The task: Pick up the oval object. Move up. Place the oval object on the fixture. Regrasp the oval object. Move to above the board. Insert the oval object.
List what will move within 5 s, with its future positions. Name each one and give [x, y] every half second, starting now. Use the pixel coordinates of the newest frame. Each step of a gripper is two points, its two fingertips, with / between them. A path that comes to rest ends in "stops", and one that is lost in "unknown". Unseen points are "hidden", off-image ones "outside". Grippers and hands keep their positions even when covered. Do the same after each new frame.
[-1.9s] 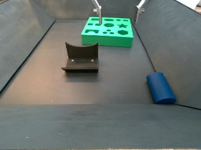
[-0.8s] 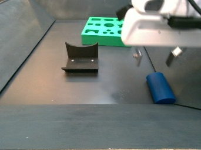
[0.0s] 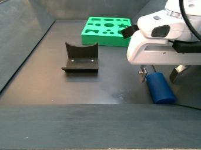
blue oval peg: [161, 88] [152, 88] [149, 88] [146, 88] [144, 88] [148, 79] [153, 67] [161, 49] [162, 33] [132, 26] [114, 22]
gripper: [143, 80]/[169, 80] [130, 83]/[155, 84] [133, 87]/[144, 87] [133, 86]/[144, 86] [134, 86]/[145, 86] [136, 78]/[148, 78] [139, 67]/[152, 67] [144, 51]/[158, 51] [144, 34]/[159, 35] [122, 27]/[134, 28] [107, 23]/[117, 24]

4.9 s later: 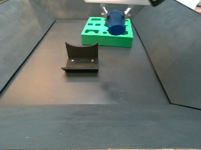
blue oval peg: [116, 22] [106, 22] [91, 15] [88, 26] [85, 38] [82, 47] [82, 52] [81, 53] stops
gripper: [109, 23]/[119, 24] [99, 23]/[109, 23] [85, 15]/[97, 16] [74, 13]/[86, 14] [75, 24]/[87, 24] [76, 45]/[86, 45] [76, 51]/[86, 50] [69, 48]/[91, 48] [66, 33]/[90, 32] [65, 16]/[90, 15] [66, 5]/[92, 3]

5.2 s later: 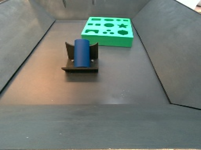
blue oval peg: [82, 53] [82, 53] [82, 53] [82, 53] [82, 53] [82, 53] [82, 53] [82, 53] [82, 53] [82, 53] [79, 46]
gripper: [66, 5]/[92, 3] [66, 7]/[92, 4] [66, 6]/[93, 4] [66, 5]/[94, 4] [66, 4]/[94, 2] [66, 5]/[94, 3] [70, 25]/[96, 23] [72, 41]/[95, 39] [72, 51]/[94, 49] [76, 51]/[90, 50] [75, 42]/[86, 42]

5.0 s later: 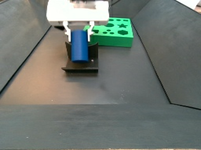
blue oval peg: [79, 46] [78, 28] [76, 9] [87, 1] hidden hidden hidden hidden hidden hidden [110, 4]
gripper: [75, 42]/[86, 42] [72, 27]/[85, 27] [71, 5]/[85, 5] outside outside outside outside outside outside outside [106, 1]/[114, 1]

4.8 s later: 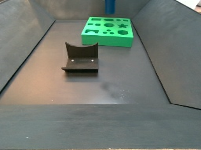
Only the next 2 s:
blue oval peg: [110, 3] [110, 6] [109, 9] [109, 11] [109, 13]
gripper: outside [107, 4]/[114, 4] [107, 7]/[114, 7] [105, 7]/[112, 7] [105, 11]/[112, 11]

